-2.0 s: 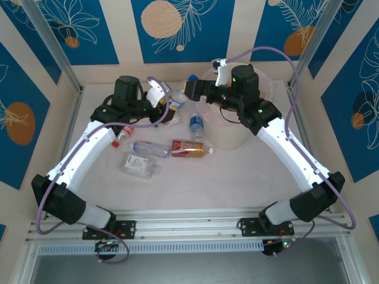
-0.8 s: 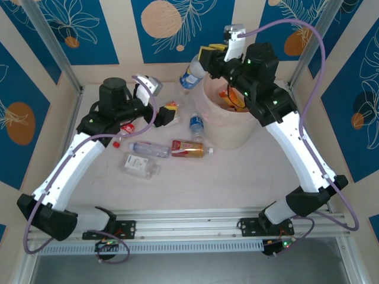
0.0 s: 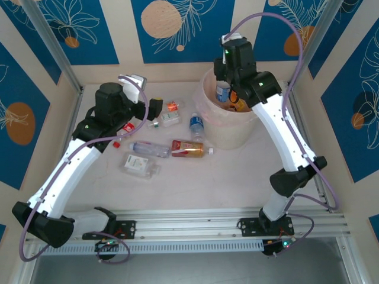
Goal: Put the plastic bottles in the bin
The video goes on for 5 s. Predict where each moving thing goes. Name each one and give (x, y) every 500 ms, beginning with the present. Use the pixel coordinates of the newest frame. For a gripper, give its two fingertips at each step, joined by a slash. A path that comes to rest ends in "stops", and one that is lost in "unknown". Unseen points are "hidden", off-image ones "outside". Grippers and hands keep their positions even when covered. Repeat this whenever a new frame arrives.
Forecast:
blue-capped water bottle: (223, 88) (219, 95) (222, 101) (221, 101) (223, 101) (230, 101) (234, 102) (237, 110) stops
robot's left gripper: (136, 91)/(159, 100) (135, 94)/(158, 101) (135, 95)/(158, 102) (135, 95)/(159, 103) (136, 97)/(159, 104) (137, 97)/(160, 104) (137, 97)/(160, 104) (137, 96)/(160, 103) (135, 97)/(158, 103) (138, 92)/(159, 100) (145, 107)/(163, 115)
robot's right gripper: (221, 61)/(229, 60) (218, 74)/(226, 73) (223, 80)/(230, 81) (222, 79)/(229, 79) (223, 81)/(231, 81) (229, 79)/(237, 80) (237, 86)/(244, 86) (236, 99)/(243, 100) (231, 96)/(251, 98) (234, 84)/(260, 86) (235, 85)/(262, 88)

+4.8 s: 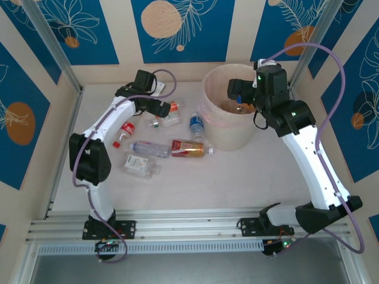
red-label cola bottle: (129, 127) (129, 127) (129, 127) (128, 126) (127, 126) (124, 122) (123, 116) (133, 100) (152, 87) (171, 80) (176, 74)
robot's left gripper: (147, 102)/(165, 110) (129, 109)/(147, 114) (124, 116)/(142, 119) (124, 115)/(139, 118) (124, 119)/(135, 120) (121, 112)/(130, 113) (122, 110)/(129, 110) (120, 81)/(128, 79) (156, 73)/(162, 72) (169, 64)/(174, 62) (171, 58)/(176, 56)
robot's right gripper: (235, 84)/(261, 86) (233, 87)/(260, 89) (232, 87)/(258, 89) (230, 88)/(256, 90) (229, 91)/(255, 92) (227, 92)/(253, 94) (225, 94)/(250, 96) (205, 101)/(228, 100) (179, 106)/(198, 101) (169, 111)/(183, 104) (170, 110)/(181, 105)

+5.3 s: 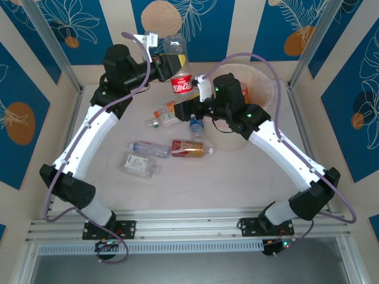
red-label cola bottle: (180, 73) (196, 67) (206, 64) (215, 60) (221, 64) (227, 68) (229, 81) (227, 99) stops
robot's left gripper: (179, 57)/(184, 58) (196, 48)/(200, 51) (215, 49)/(218, 53) (207, 44)/(220, 52) (161, 54)/(183, 63) (133, 69)/(160, 76) (130, 71)/(158, 77) (130, 71)/(157, 77) (127, 78)/(153, 82) (149, 93)/(168, 100) (158, 111)/(172, 118)
robot's right gripper: (174, 107)/(190, 99) (190, 96)/(207, 86) (193, 76)/(207, 68) (204, 68)/(213, 64) (215, 73)/(225, 71) (221, 74)/(231, 72) (220, 78)/(235, 76) (220, 76)/(242, 74) (224, 60)/(249, 60) (228, 74)/(254, 77) (237, 82)/(263, 86)

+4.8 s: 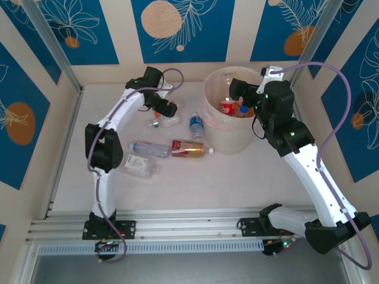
clear bottle with green neck band: (166, 120) (166, 120) (166, 120) (168, 120) (169, 120) (168, 119) (166, 117) (164, 109) (165, 96) (176, 95) (182, 97)
robot's left gripper: (157, 105)/(172, 112) (160, 114)/(174, 121) (162, 115)/(175, 122) (164, 116)/(175, 123) (164, 114)/(177, 121) (166, 119)/(177, 125) (168, 121)/(177, 125) (157, 107)/(167, 111) (159, 93)/(170, 99) (178, 99)/(187, 107) (185, 100)/(194, 108)
robot's right gripper: (238, 80)/(263, 84) (238, 83)/(264, 87) (238, 83)/(264, 88) (238, 84)/(263, 88) (235, 84)/(261, 88) (235, 84)/(260, 88) (234, 85)/(260, 88) (227, 90)/(251, 94) (202, 94)/(221, 95) (183, 87)/(199, 87) (181, 87)/(193, 87)

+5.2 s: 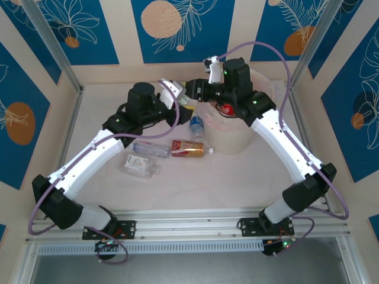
clear bottle with green neck band: (185, 98) (205, 76) (239, 65) (245, 77) (251, 92) (254, 96) (253, 98) (250, 99) stops
robot's left gripper: (184, 99)/(193, 108) (171, 86)/(190, 103) (156, 83)/(179, 95) (144, 83)/(168, 91) (146, 86)/(168, 93) (146, 86)/(168, 93) (145, 86)/(168, 93) (147, 89)/(168, 95) (152, 84)/(172, 88) (160, 97)/(177, 103) (160, 106)/(175, 112)
robot's right gripper: (184, 87)/(190, 87) (200, 65)/(209, 64) (234, 44)/(247, 43) (237, 58)/(249, 57) (247, 75)/(259, 76) (258, 77)/(268, 81) (249, 73)/(258, 77) (243, 86)/(264, 93) (245, 79)/(269, 85) (241, 82)/(267, 86) (241, 82)/(267, 87)

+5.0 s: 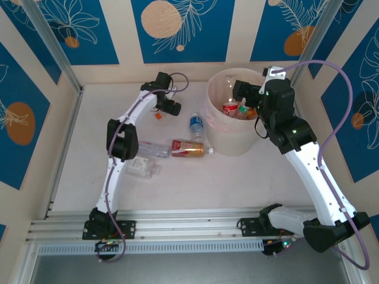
orange-capped bottle: (169, 108) (169, 106) (168, 105) (164, 80) (177, 80) (196, 85) (205, 86) (225, 79) (231, 80) (221, 94) (224, 99)
robot's left gripper: (160, 106)/(175, 112) (163, 109)/(173, 113) (162, 107)/(170, 110) (153, 84)/(163, 86) (175, 85)/(183, 88) (196, 92)/(203, 96) (203, 94)/(209, 98) (199, 87)/(214, 97) (159, 86)/(181, 92) (142, 97)/(164, 99) (137, 100)/(160, 100)
robot's right gripper: (241, 82)/(267, 87) (240, 83)/(266, 87) (240, 84)/(266, 88) (230, 88)/(255, 91) (211, 88)/(230, 91) (200, 85)/(216, 85) (202, 82)/(212, 82) (222, 75)/(233, 75) (228, 70)/(241, 71) (214, 86)/(226, 86) (217, 86)/(238, 88)

